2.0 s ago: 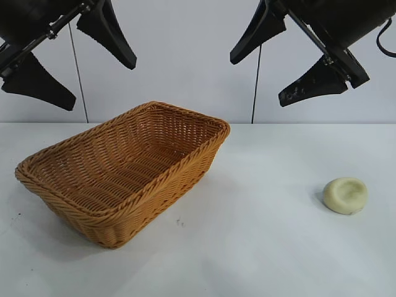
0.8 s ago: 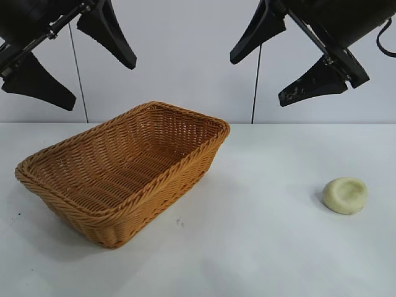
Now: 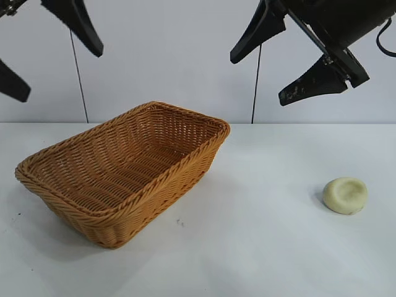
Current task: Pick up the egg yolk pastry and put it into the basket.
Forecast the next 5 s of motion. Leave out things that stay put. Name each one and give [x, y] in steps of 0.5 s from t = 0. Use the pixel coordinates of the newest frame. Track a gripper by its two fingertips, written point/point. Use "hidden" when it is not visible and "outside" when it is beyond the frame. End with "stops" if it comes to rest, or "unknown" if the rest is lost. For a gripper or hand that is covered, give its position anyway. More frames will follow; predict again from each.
brown wicker basket: [123, 171] [123, 171] [123, 171] [123, 171] [123, 171] [123, 172] [134, 173] [144, 169] [164, 174] [183, 180] [184, 188]
robot's left gripper: [45, 89]/[92, 62] outside/[50, 105] outside/[41, 143] [31, 201]/[81, 164] [46, 230]/[89, 196] [56, 225]/[83, 202] [59, 219]/[64, 215] [59, 175]/[64, 172] [75, 166]/[80, 164] [99, 184]/[104, 182] [101, 190]/[106, 188]

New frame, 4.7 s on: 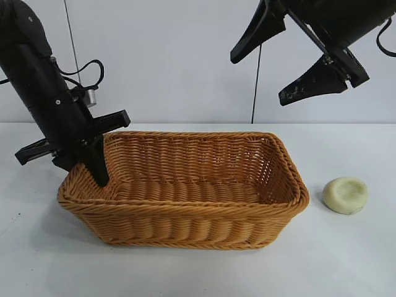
robot's left gripper: [101, 190]/[106, 188] [99, 190]/[109, 186] [85, 193]/[122, 180] [50, 105]/[89, 103] outside/[35, 84] outside/[1, 70] outside outside stops
robot's right gripper: [247, 80]/[278, 104] [247, 80]/[278, 105] [247, 81]/[278, 105] [247, 82]/[278, 106] [246, 82]/[278, 107] [246, 83]/[278, 107] [246, 83]/[278, 107] [246, 83]/[278, 107] [246, 83]/[278, 108] [260, 79]/[293, 98] [368, 94]/outside

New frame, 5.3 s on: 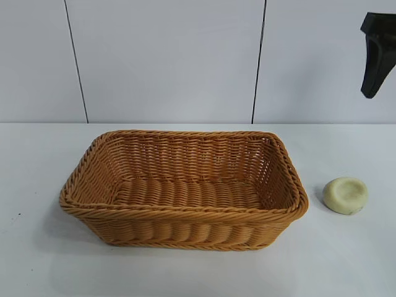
pale yellow egg yolk pastry: [345, 196] [345, 196] [345, 196] [345, 182] [346, 146] [337, 112] [292, 91] [209, 113] [183, 165] [181, 186] [180, 193]
robot's right gripper: [389, 100]/outside [357, 157]/outside [335, 191]/[373, 198] [344, 200]/[369, 204] [357, 190]/[360, 190] [355, 110]/[357, 110] [299, 94]/[301, 94] [211, 107]/[213, 107] [189, 167]/[191, 166] [175, 179]/[209, 173] [181, 125]/[217, 117]

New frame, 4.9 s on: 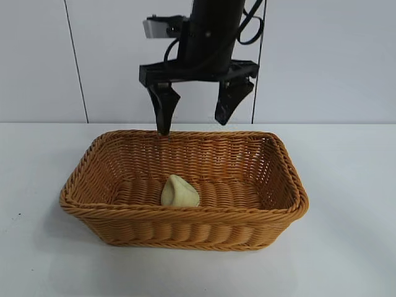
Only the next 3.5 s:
robot's right gripper: [183, 138]/[218, 131] [223, 101]/[257, 94] [316, 92]/[353, 89] [359, 103]/outside outside outside stops

